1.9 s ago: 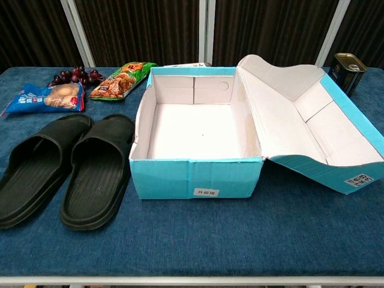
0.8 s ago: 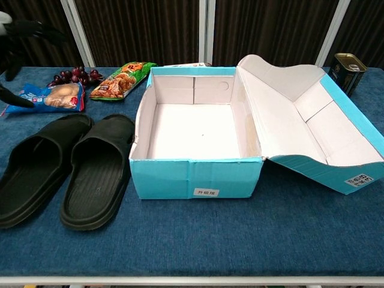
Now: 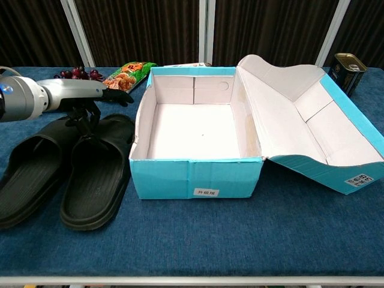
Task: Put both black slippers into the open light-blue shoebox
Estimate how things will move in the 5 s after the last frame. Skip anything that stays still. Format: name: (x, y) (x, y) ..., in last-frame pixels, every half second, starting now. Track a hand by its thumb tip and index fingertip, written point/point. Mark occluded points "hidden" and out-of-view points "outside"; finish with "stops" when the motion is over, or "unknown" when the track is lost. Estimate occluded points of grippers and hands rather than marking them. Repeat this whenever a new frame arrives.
black slipper: (98, 170) (97, 173) (99, 150) (83, 86) (161, 77) (213, 90) (217, 112) (219, 123) (221, 131) stops
left robot hand: (108, 149)/(133, 101) (103, 150)/(131, 127) (96, 128)/(112, 101) (79, 69)/(84, 38) (154, 52)/(156, 21) (200, 65)/(203, 33) (207, 94)/(209, 61) (207, 110)/(211, 71) (208, 115)/(209, 64) (165, 101)/(176, 35) (49, 101)/(72, 39)

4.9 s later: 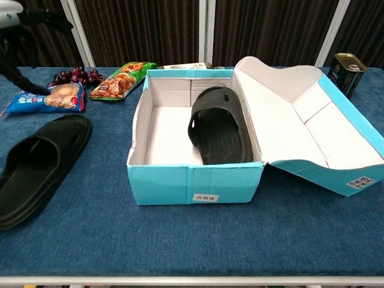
black slipper: (36, 170) (36, 171) (38, 167) (52, 117) (98, 66) (155, 83) (167, 107) (170, 125) (172, 132) stops
left robot hand: (50, 92)/(72, 28) (45, 135)/(71, 84) (42, 149)/(67, 112) (47, 88)/(63, 60) (84, 36)/(97, 6) (140, 59)/(152, 23) (155, 91)/(163, 54) (161, 117)/(168, 79) (165, 130)/(174, 79) (163, 110)/(183, 61) (174, 116)/(188, 84)

